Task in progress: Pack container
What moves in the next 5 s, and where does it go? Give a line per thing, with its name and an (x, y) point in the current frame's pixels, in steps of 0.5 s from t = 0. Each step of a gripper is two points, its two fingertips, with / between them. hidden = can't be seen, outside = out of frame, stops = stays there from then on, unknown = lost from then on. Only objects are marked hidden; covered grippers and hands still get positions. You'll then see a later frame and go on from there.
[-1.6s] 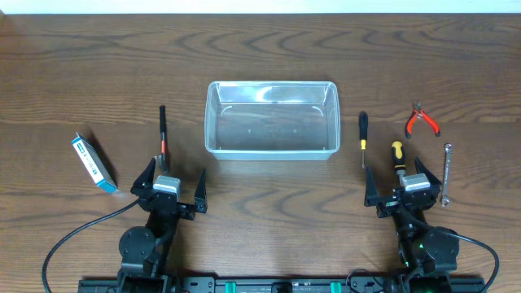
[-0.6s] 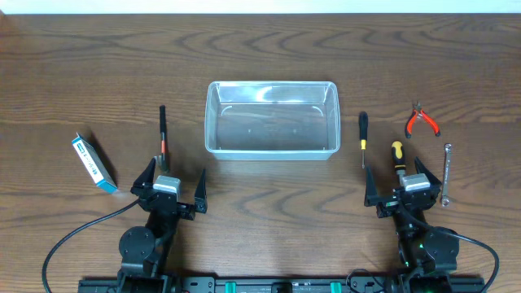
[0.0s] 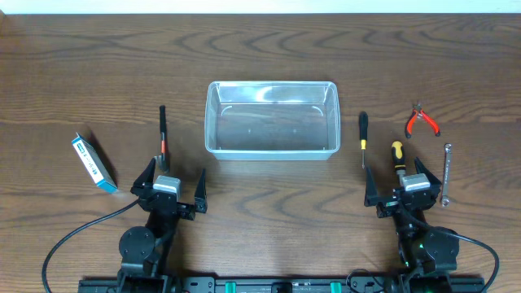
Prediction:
robot's left gripper: (160, 162)/(203, 171) (160, 162)/(203, 171) (160, 162)/(203, 171) (160, 166)/(202, 173) (155, 180)/(198, 182) (155, 190)/(198, 191) stops
robot's right gripper: (367, 168)/(413, 159) (367, 168)/(413, 159) (367, 168)/(412, 159) (361, 171)/(400, 166) (375, 170)/(420, 170) (378, 136)/(425, 138) (359, 128)/(398, 129) (351, 135)/(387, 135) (351, 141)/(383, 141) (358, 145)/(374, 146) (359, 144)/(372, 145)

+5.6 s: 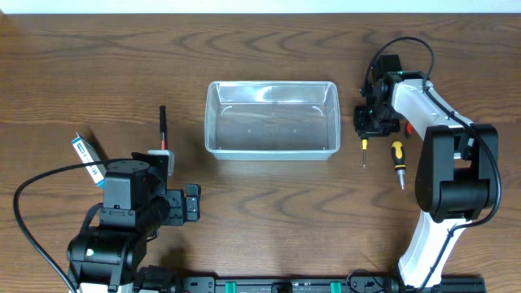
thin black-handled screwdriver: (364, 138) (365, 138) (366, 138) (369, 86) hidden (283, 135) stops
robot's left gripper: (154, 189)/(198, 190) (154, 189)/(198, 190) (154, 189)/(197, 190) (118, 181)/(164, 170) (96, 189)/(141, 168) (98, 189)/(142, 168) (98, 188)/(142, 169) (100, 171)/(148, 161) (108, 168)/(156, 162) (116, 169)/(164, 166) (117, 172)/(165, 169)
robot's right gripper: (360, 134)/(368, 134) (362, 133)/(366, 134) (363, 132)/(368, 132) (353, 77)/(358, 75) (284, 105)/(286, 101) (278, 132)/(280, 126) (275, 128)/(280, 117) (376, 59)/(429, 49) (410, 137)/(464, 145) (390, 163)/(434, 166) (378, 162)/(416, 159)

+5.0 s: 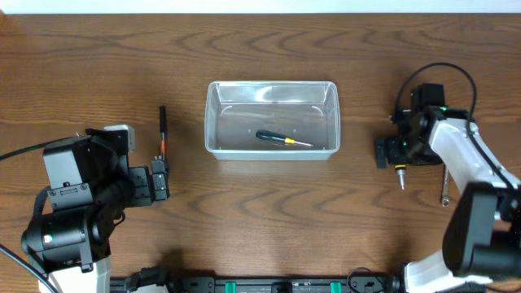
stubby yellow and black screwdriver: (399, 163) (399, 163) (399, 163) (399, 163) (394, 163) (393, 157) (384, 134) (367, 96) (345, 72) (300, 105) (281, 124)
robot's right gripper: (378, 162)/(416, 159) (374, 164)/(409, 161) (376, 169)/(408, 167) (381, 173)/(405, 172) (386, 173)/(400, 173) (389, 170)/(397, 170) (388, 159)/(396, 158) (377, 153)/(385, 152) (327, 86)/(333, 79) (286, 112)/(289, 105) (286, 132)/(289, 123)

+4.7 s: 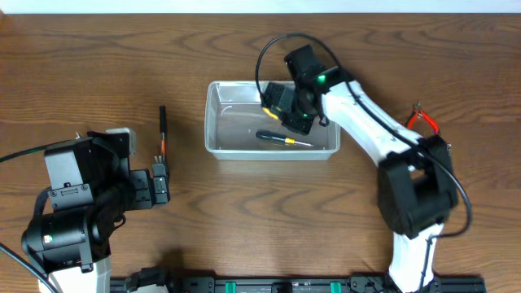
stubby yellow and black screwdriver: (282, 118) (280, 128) (278, 136) stops
robot's right gripper: (286, 126)/(289, 119) (284, 136)/(291, 117) (291, 87)/(322, 58) (415, 73)/(457, 92) (398, 102)/(434, 119) (391, 109)/(426, 124) (388, 115)/(422, 129) (389, 114)/(423, 128) (398, 118)/(417, 126) (404, 121)/(411, 123) (407, 122)/(407, 122)

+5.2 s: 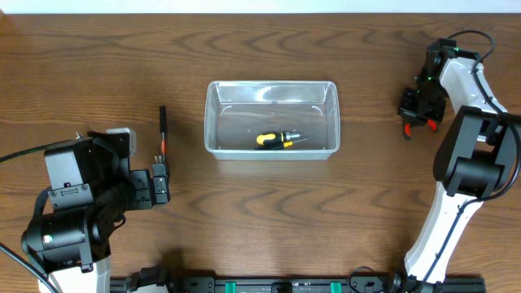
thin black-handled screwdriver: (280, 145) (280, 145) (280, 145) (280, 145) (280, 145) (280, 145) (283, 145) (289, 145) stops
stubby yellow and black screwdriver: (278, 138) (278, 138) (278, 138) (278, 138) (278, 138) (278, 138) (281, 137) (287, 137) stops
red-handled pliers: (418, 120) (384, 97) (327, 111) (293, 121) (293, 124) (294, 124) (297, 123) (302, 123) stops
clear plastic container: (272, 120) (272, 120) (272, 120) (272, 120) (272, 120) (272, 120) (275, 120) (282, 120) stops
robot's right gripper: (405, 124)/(406, 125) (356, 67)/(358, 67) (292, 108)/(293, 107) (294, 132)/(295, 131) (294, 135)/(299, 128) (310, 120)/(310, 120) (328, 121)/(328, 121) (336, 120)/(336, 120) (323, 109)/(327, 107) (416, 75)/(467, 77) (465, 132)/(518, 155)

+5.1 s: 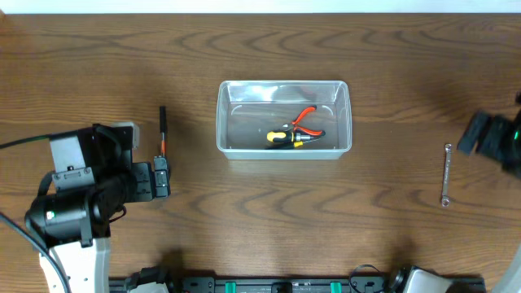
silver wrench: (446, 175) (446, 175) (446, 175) (446, 175) (446, 175) (446, 175) (444, 174) (436, 173) (386, 102) (310, 101) (292, 128)
robot's right gripper: (460, 146)/(513, 170) (429, 161)/(473, 175) (435, 165)/(474, 180) (431, 165)/(468, 179) (433, 161)/(468, 174) (444, 164)/(456, 168) (448, 165)/(450, 166) (437, 161)/(439, 162) (376, 68)/(378, 67) (284, 104)/(285, 102) (280, 136)/(280, 135)

